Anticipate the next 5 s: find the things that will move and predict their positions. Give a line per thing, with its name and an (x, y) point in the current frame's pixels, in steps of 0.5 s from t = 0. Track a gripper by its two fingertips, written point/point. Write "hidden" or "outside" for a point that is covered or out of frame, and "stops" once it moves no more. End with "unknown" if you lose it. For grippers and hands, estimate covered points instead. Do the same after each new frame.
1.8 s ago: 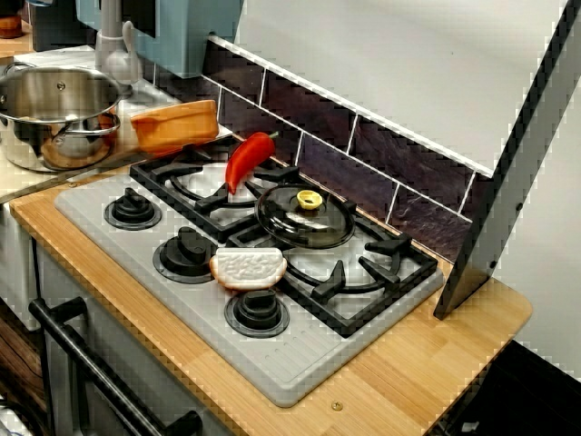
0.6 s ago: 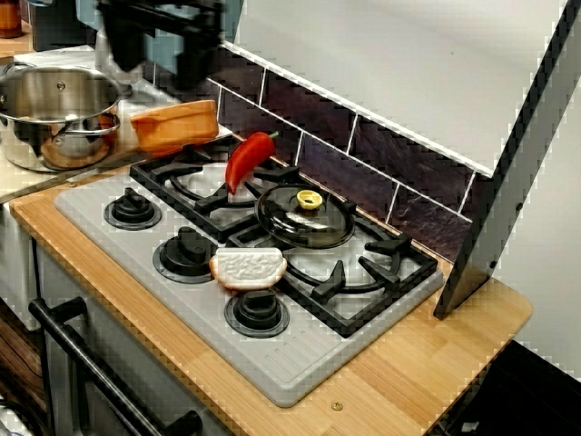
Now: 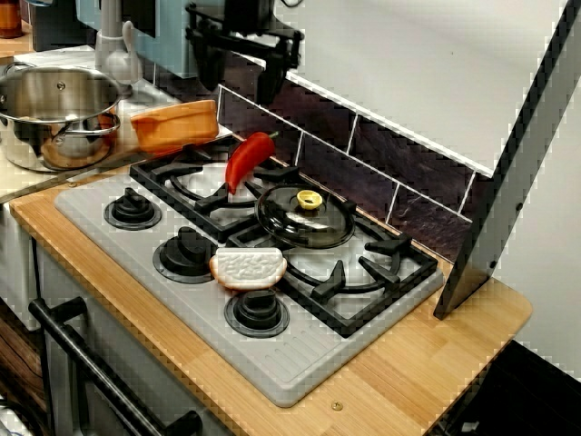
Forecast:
red chili pepper: (249, 159) (249, 159) (249, 159) (249, 159) (249, 159) (249, 159) (249, 160) (249, 162) (248, 163) (243, 136) (223, 105)
black robot gripper: (210, 89)/(264, 104) (232, 105)/(282, 123) (247, 116)/(290, 136) (242, 118)/(280, 141) (240, 122)/(278, 144) (243, 136)/(280, 157) (242, 147)/(277, 169) (246, 153)/(273, 171) (245, 152)/(270, 169) (235, 117)/(263, 133) (214, 87)/(243, 101)

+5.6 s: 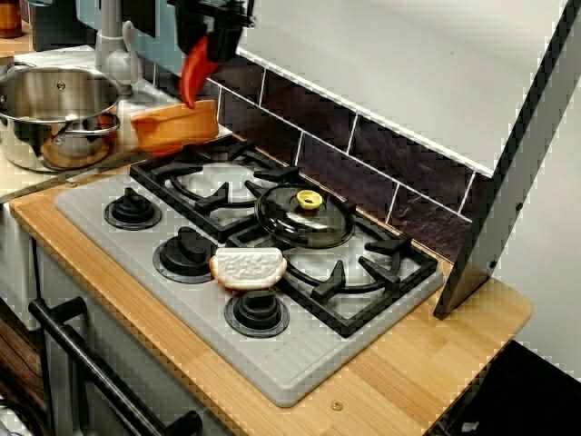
red chili pepper: (200, 68) (150, 46) (110, 47) (84, 55) (66, 62) (69, 113) (66, 124) stops
black robot gripper: (188, 51)/(219, 62) (139, 29)/(171, 38) (101, 28)/(131, 38) (76, 35)/(104, 46) (55, 44)/(85, 54) (49, 50)/(90, 66) (75, 63)/(118, 78) (106, 64)/(151, 83) (135, 77)/(174, 101) (164, 92)/(195, 124) (175, 108)/(198, 142)

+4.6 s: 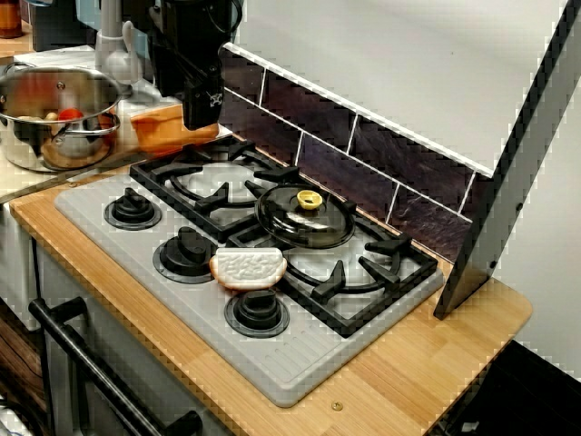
black robot gripper: (170, 95)/(199, 128) (176, 111)/(198, 146) (177, 132)/(195, 169) (169, 161)/(191, 202) (162, 191)/(187, 235) (183, 190)/(210, 231) (199, 200)/(222, 240) (204, 208)/(228, 243) (212, 225)/(234, 258) (222, 243)/(244, 279) (222, 254)/(242, 289)

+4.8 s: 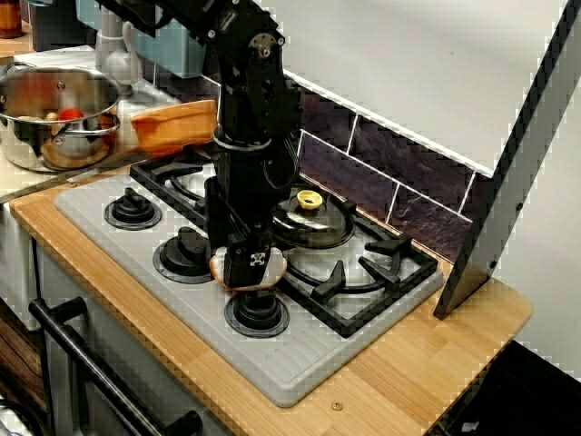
white and orange toy sushi: (248, 269) (246, 268) (237, 247) (225, 222) (213, 196) (170, 147) (127, 99) (103, 86) (91, 97) (81, 106) hidden
black robot gripper: (222, 252)/(244, 287) (221, 258)/(240, 292) (211, 236)/(230, 271) (198, 207)/(219, 242) (186, 178)/(208, 213) (143, 133)/(168, 165) (101, 87)/(128, 117) (78, 74)/(108, 101) (69, 83)/(102, 107) (62, 91)/(98, 114) (66, 98)/(103, 123)

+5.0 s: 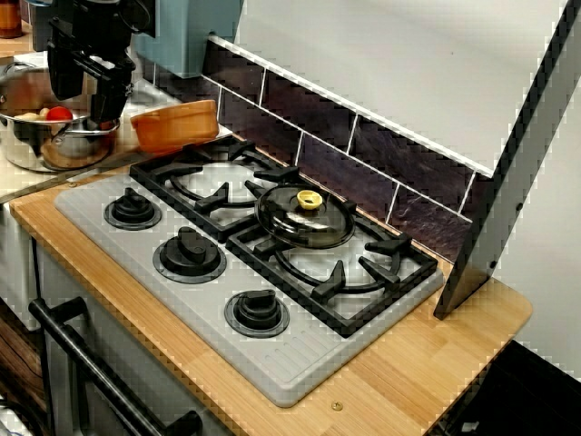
black robot gripper: (66, 98)/(103, 123) (85, 96)/(121, 117) (112, 96)/(146, 115) (138, 95)/(171, 114) (154, 90)/(185, 108) (155, 80)/(187, 96) (167, 79)/(199, 92) (173, 84)/(206, 97) (173, 87)/(206, 100) (172, 94)/(204, 108) (172, 100)/(203, 116)

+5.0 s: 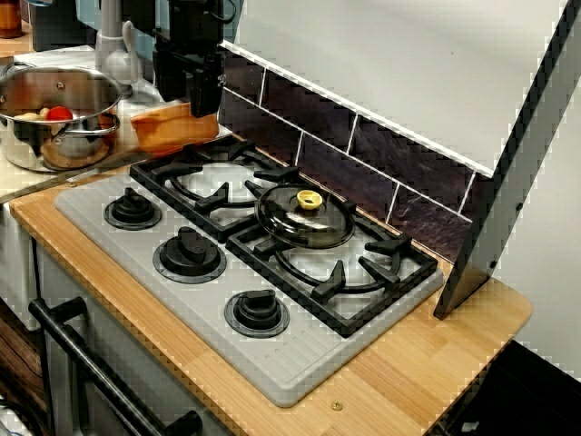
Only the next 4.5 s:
orange plastic pot: (176, 126) (176, 126) (177, 127) (166, 117) (164, 111) (175, 113) (185, 114) (189, 122) (185, 129) (179, 137)
black robot gripper: (172, 100)/(203, 116) (172, 107)/(203, 126) (178, 112)/(203, 128) (177, 111)/(193, 125) (180, 111)/(191, 124) (191, 112)/(202, 125) (202, 113)/(213, 126) (206, 122)/(217, 137) (202, 129)/(212, 144) (193, 139)/(205, 156)

